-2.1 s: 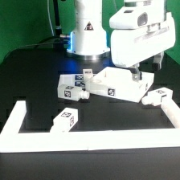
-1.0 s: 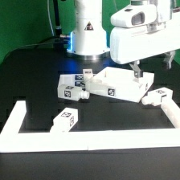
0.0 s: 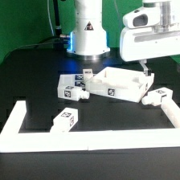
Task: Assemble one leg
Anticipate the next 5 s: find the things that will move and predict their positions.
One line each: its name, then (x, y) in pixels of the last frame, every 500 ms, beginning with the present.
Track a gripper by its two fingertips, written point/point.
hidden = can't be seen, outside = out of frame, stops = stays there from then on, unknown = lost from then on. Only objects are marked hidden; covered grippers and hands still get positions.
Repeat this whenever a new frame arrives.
white table leg with tags: (158, 96) (158, 96) (158, 96) (158, 96) (158, 96) (158, 96) (158, 96) (157, 96) (163, 92) (169, 85) (168, 86)
gripper: (151, 75)/(177, 71) (153, 76)/(178, 72) (157, 77)/outside (156, 77)/outside (161, 81)/outside (159, 86)/outside (153, 91)/(176, 96) (156, 93)/(171, 96) (163, 89)/(173, 90) (168, 82)/(178, 83) (165, 82)/(175, 83)

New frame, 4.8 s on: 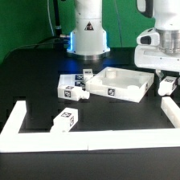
gripper: (166, 83)/(176, 84) (166, 83)/(176, 84) (168, 82)/(177, 84) (163, 82)/outside (151, 66)/(173, 67) (144, 62)/(167, 62) (125, 60)/(147, 58) (112, 59)/(134, 57) (89, 61)/(110, 59) (82, 67)/(103, 64) (77, 69)/(98, 67)

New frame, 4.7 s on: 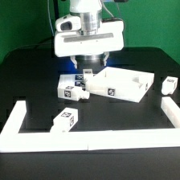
white table leg with tags: (88, 76) (88, 76) (88, 76) (88, 76) (88, 76) (88, 76) (88, 76) (88, 76) (88, 76) (88, 76) (79, 77)
gripper: (81, 67)/(102, 65) (76, 70)/(97, 68) (75, 70)/(96, 68) (75, 71)/(96, 69) (76, 73)/(97, 71) (82, 76)/(103, 74) (81, 76)/(102, 74) (82, 77)/(103, 75) (83, 85)/(105, 84) (86, 85)/(101, 85) (93, 85)/(95, 85)

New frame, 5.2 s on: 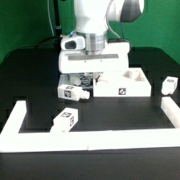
white square tabletop: (120, 83) (115, 82) (114, 82) (121, 91) (124, 94) (129, 101) (133, 108) (136, 112) (138, 115) (141, 116) (141, 116)
white table leg with tags: (72, 93) (69, 93) (69, 93) (69, 93) (69, 93) (69, 93) (69, 93) hidden hidden (69, 93) (69, 93)
gripper: (93, 85)/(95, 85) (88, 85)/(89, 85) (86, 85)/(88, 85) (89, 93)/(91, 93) (92, 97)/(94, 97) (94, 104)/(96, 104) (98, 114)/(101, 114) (98, 115)/(100, 115) (99, 121)/(102, 120) (103, 124)/(105, 123) (97, 124)/(110, 123)

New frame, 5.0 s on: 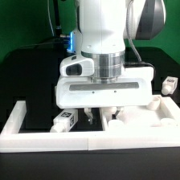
gripper: (97, 124)/(110, 123) (85, 107)/(114, 105) (84, 101)/(113, 100) (81, 94)/(109, 93) (76, 84)/(103, 84) (76, 84)/(103, 84) (76, 82)/(101, 85) (75, 82)/(99, 85) (82, 80)/(94, 87) (82, 79)/(92, 87) (82, 79)/(79, 88)

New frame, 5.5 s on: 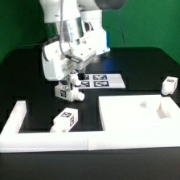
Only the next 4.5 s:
white table leg with tags: (69, 93) (69, 92) (69, 92) (84, 87) (101, 83) (108, 79) (112, 79) (118, 81) (117, 81) (116, 82)
gripper: (82, 80)/(72, 89) (76, 87)/(66, 97) (80, 91)/(71, 100) (91, 90)/(87, 94) (108, 82)/(110, 86) (110, 77)/(116, 80) (112, 77)/(121, 78) (112, 81)/(121, 81) (111, 82)/(120, 82) (110, 82)/(119, 82)

